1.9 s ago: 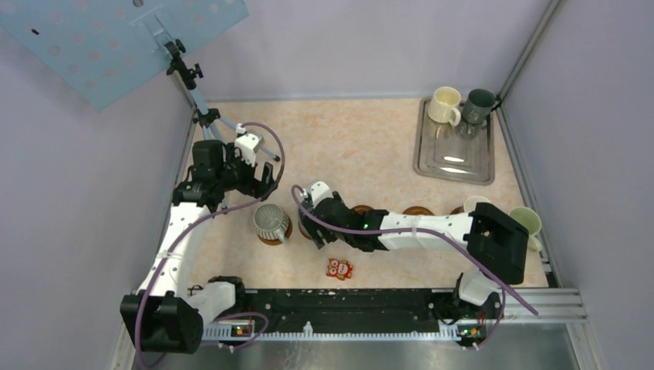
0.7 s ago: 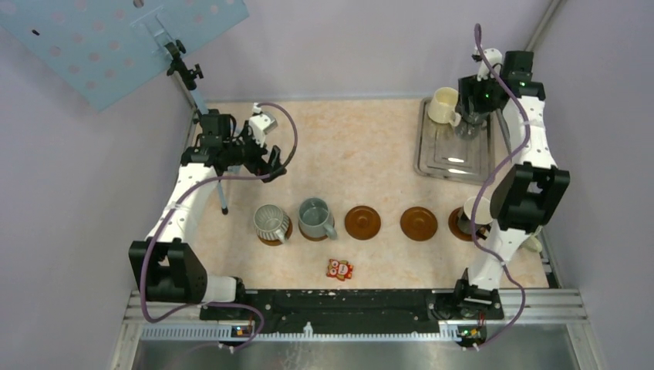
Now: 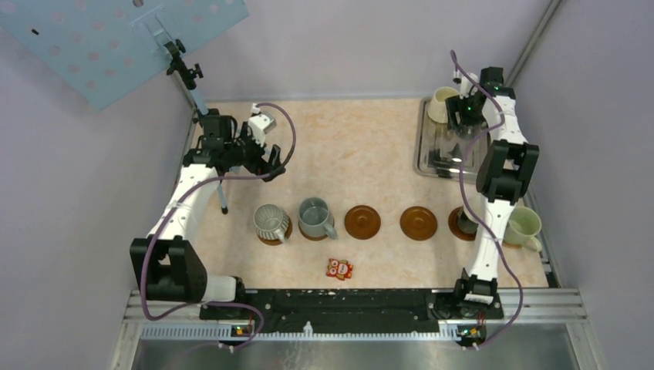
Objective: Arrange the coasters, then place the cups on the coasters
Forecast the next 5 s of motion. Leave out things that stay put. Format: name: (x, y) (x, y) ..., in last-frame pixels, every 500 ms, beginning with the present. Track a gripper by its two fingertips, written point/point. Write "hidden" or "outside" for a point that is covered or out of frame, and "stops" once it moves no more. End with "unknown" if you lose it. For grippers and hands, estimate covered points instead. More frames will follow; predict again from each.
cream mug: (445, 106) (443, 106) (442, 115) (441, 137) (441, 147) (440, 144) (442, 139) (432, 146) (432, 146) (433, 152) (434, 153)
robot's right gripper: (449, 129)/(467, 124) (450, 121)/(461, 117) (452, 126)/(455, 125) (454, 155)/(457, 154) (452, 164)/(458, 162) (452, 164)/(455, 163) (453, 154)/(456, 153) (443, 156)/(447, 155) (443, 158)/(447, 157) (440, 171)/(446, 169) (439, 170)/(449, 168)

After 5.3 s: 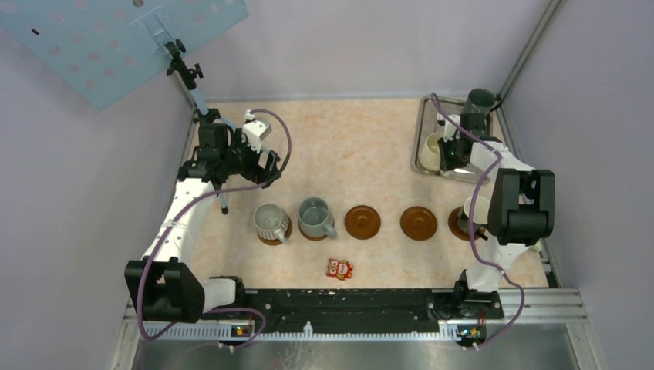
cream mug: (434, 153) (435, 152) (408, 151) (383, 178) (361, 210) (362, 213) (363, 218) stops
robot's left gripper: (260, 158)/(281, 174) (259, 159)/(280, 175) (256, 161)/(278, 178) (254, 180)/(277, 196) (253, 184)/(276, 199) stops
robot's right gripper: (443, 167)/(446, 167) (444, 167)/(448, 166) (423, 156)/(427, 155) (383, 208)/(387, 207) (372, 223)/(376, 221) (376, 229)/(379, 228) (376, 230)/(379, 229) (374, 229)/(377, 227) (373, 229)/(376, 227) (373, 233)/(376, 231) (365, 236)/(378, 228)

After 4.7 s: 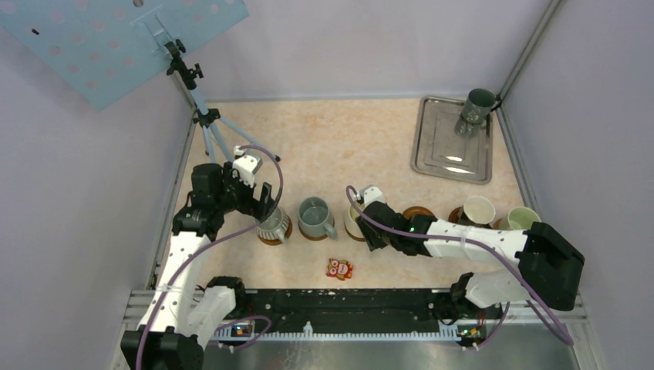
robot's left gripper: (250, 187)/(274, 201) (249, 187)/(274, 201) (249, 187)/(274, 201) (249, 187)/(274, 201) (253, 180)/(276, 196) (258, 163)/(279, 179) (266, 161)/(285, 176) stops
robot's right gripper: (368, 236)/(380, 229) (367, 236)/(378, 230) (374, 235)/(379, 232) (367, 239)/(387, 227) (357, 196)/(381, 182) (403, 127)/(426, 121) (494, 107)/(517, 100) (510, 104)/(526, 97) (500, 99)/(515, 95) (489, 103)/(502, 100) (480, 104)/(492, 105)

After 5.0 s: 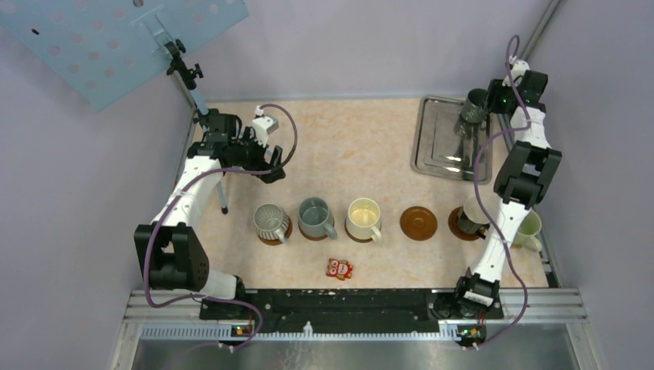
dark green mug: (476, 106) (472, 105) (471, 105) (471, 105) (471, 105) (468, 105) (465, 104) (464, 104) (465, 102) (462, 109) (456, 137)
robot's right gripper: (480, 104)/(492, 105) (472, 101)/(483, 105) (465, 102)/(475, 106) (498, 100)/(518, 94) (491, 112)/(508, 100) (479, 118)/(492, 106) (475, 120)/(484, 112) (474, 118)/(485, 112) (477, 112)/(480, 110) (477, 116)/(478, 116) (473, 142)/(474, 142)

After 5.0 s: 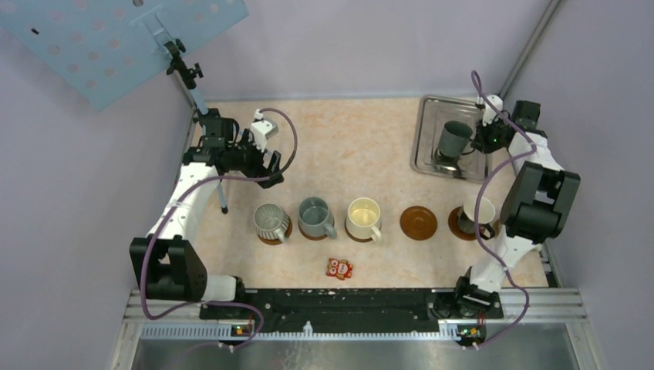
dark green mug: (456, 139) (453, 149) (452, 152) (451, 150) (450, 139) (434, 137) (426, 179) (422, 215) stops
robot's right gripper: (473, 145)/(474, 144) (470, 156)/(473, 155) (465, 163)/(471, 160) (462, 164)/(467, 160) (460, 158)/(462, 157) (442, 146)/(445, 144) (439, 205)/(441, 203) (436, 232)/(439, 229) (437, 232)/(439, 230) (432, 239)/(440, 230) (429, 245)/(435, 234)

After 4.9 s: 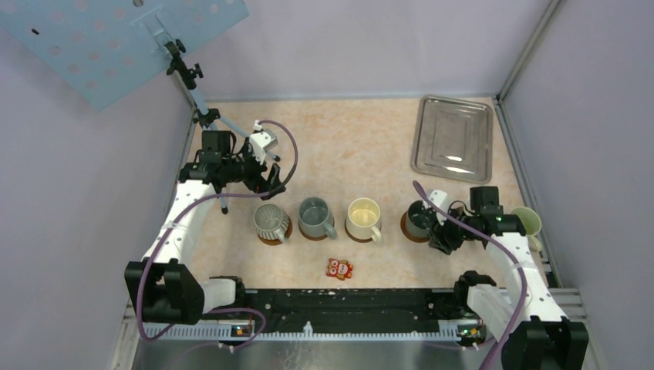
metal tray: (453, 139) (453, 139) (453, 139) (453, 139) (453, 139) (453, 139) (453, 139) (445, 133) (417, 150) (402, 153) (395, 154)
robot's right gripper: (430, 244)/(436, 233) (427, 246)/(433, 236) (429, 237)/(439, 222) (429, 213)/(442, 196) (427, 164)/(442, 155) (413, 136)/(430, 133) (414, 142)/(424, 141) (412, 142)/(412, 142) (412, 177)/(413, 176) (413, 188)/(412, 187) (405, 183)/(405, 175)

